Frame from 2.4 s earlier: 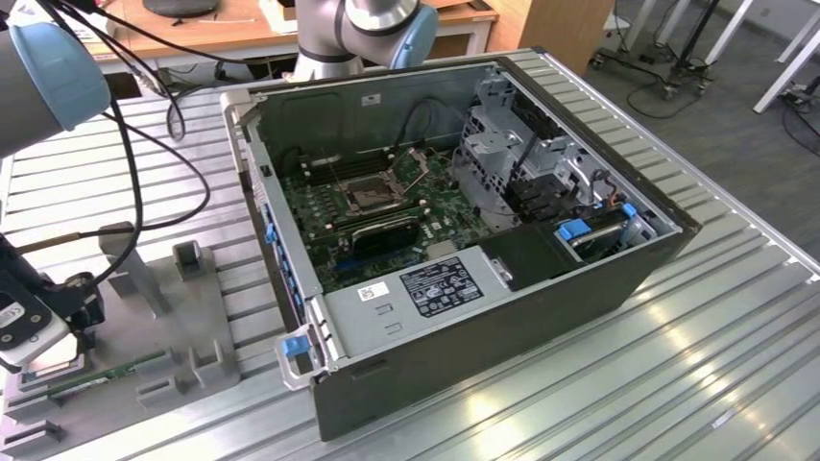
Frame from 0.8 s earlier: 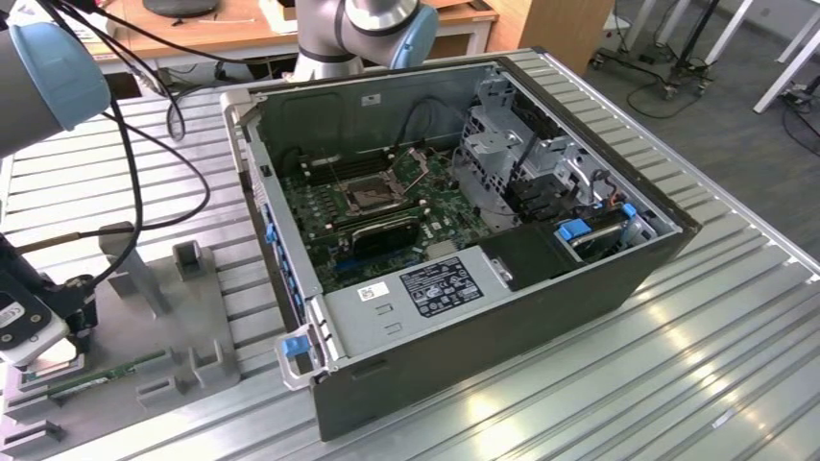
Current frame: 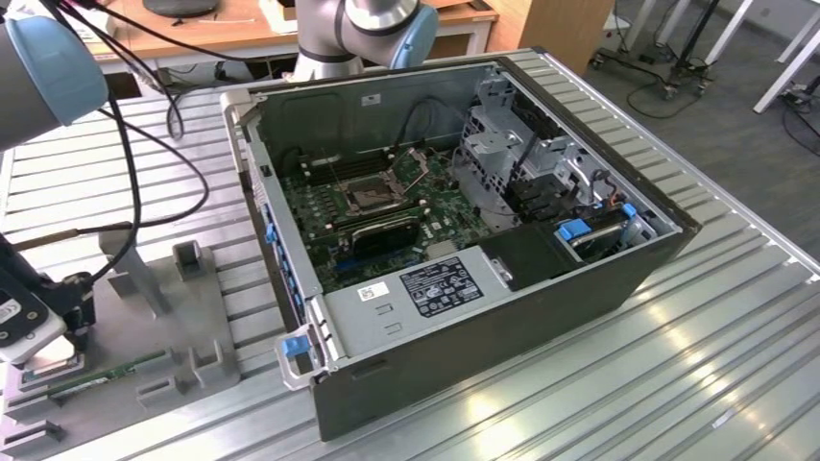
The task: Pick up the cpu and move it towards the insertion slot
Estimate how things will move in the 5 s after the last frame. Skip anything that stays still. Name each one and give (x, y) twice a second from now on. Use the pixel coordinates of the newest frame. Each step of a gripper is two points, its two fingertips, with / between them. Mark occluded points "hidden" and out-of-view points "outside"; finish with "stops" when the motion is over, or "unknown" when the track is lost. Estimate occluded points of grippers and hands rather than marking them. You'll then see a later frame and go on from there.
silver square CPU chip: (49, 351) (44, 346) (39, 342) (34, 338) (29, 333) (23, 327) (16, 319) (9, 311) (3, 303) (0, 294) hidden
black two-finger gripper: (17, 366)/(81, 347) (13, 362)/(76, 342) (9, 357)/(71, 338) (5, 352)/(67, 333) (2, 348)/(62, 328) (0, 341)/(55, 322) (0, 333)/(46, 314) (0, 325)/(38, 307) (0, 317)/(29, 299) (0, 308)/(19, 290) (0, 296)/(9, 278)

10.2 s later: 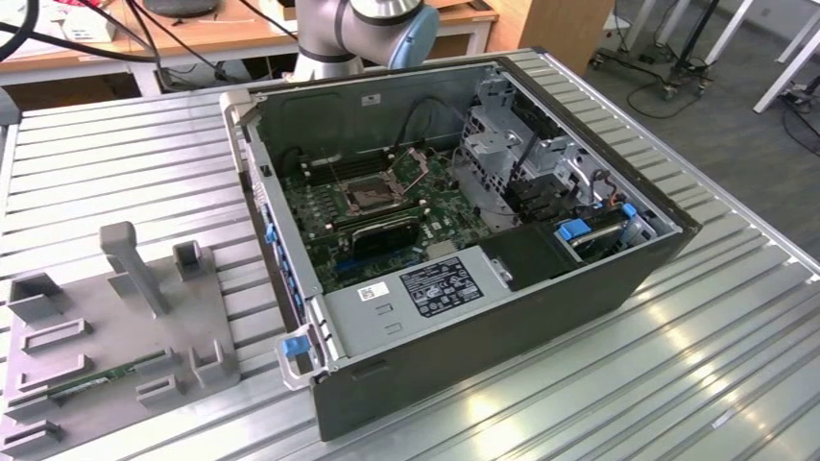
black two-finger gripper: outside outside outside outside outside outside (0, 249)/(2, 231) (0, 246)/(11, 228) (0, 244)/(22, 226) (0, 241)/(31, 223) (0, 238)/(42, 221)

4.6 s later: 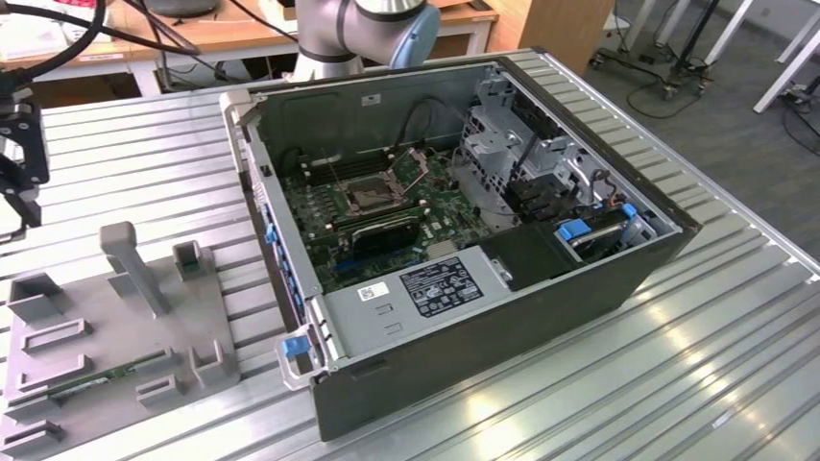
silver square CPU chip: (0, 220) (5, 218) (15, 216) (26, 214) (37, 211) (48, 210) (59, 208) (70, 206) (80, 204) (88, 201) (95, 200)
black two-finger gripper: (0, 241)/(33, 223) (0, 238)/(44, 220) (0, 235)/(55, 218) (1, 233)/(66, 215) (8, 231)/(77, 212) (19, 229)/(87, 210) (30, 227)/(98, 208) (41, 224)/(109, 206) (51, 222)/(118, 204) (59, 219)/(126, 201) (66, 218)/(132, 200)

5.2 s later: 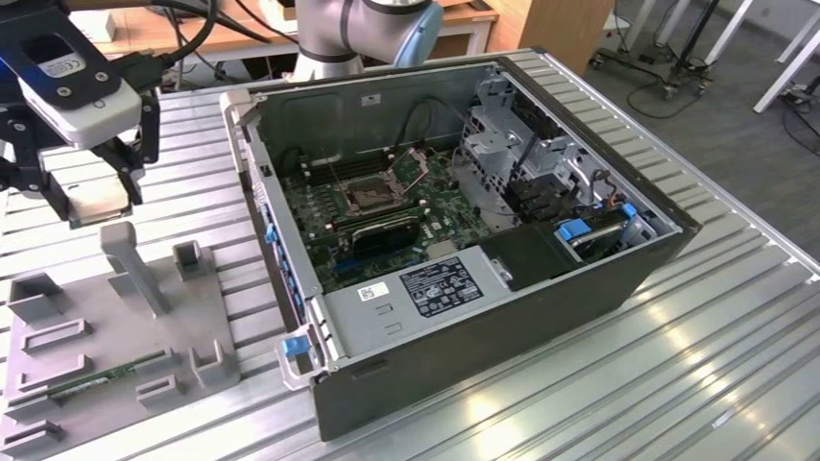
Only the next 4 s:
silver square CPU chip: (97, 200) (98, 200) (101, 199) (105, 199) (115, 196) (126, 193) (138, 191) (151, 188) (163, 186)
black two-finger gripper: (69, 218)/(135, 200) (70, 218)/(136, 200) (73, 217)/(138, 199) (77, 216)/(142, 199) (88, 214)/(152, 197) (99, 211)/(161, 195) (111, 209)/(172, 192) (123, 206)/(184, 189) (135, 204)/(195, 187)

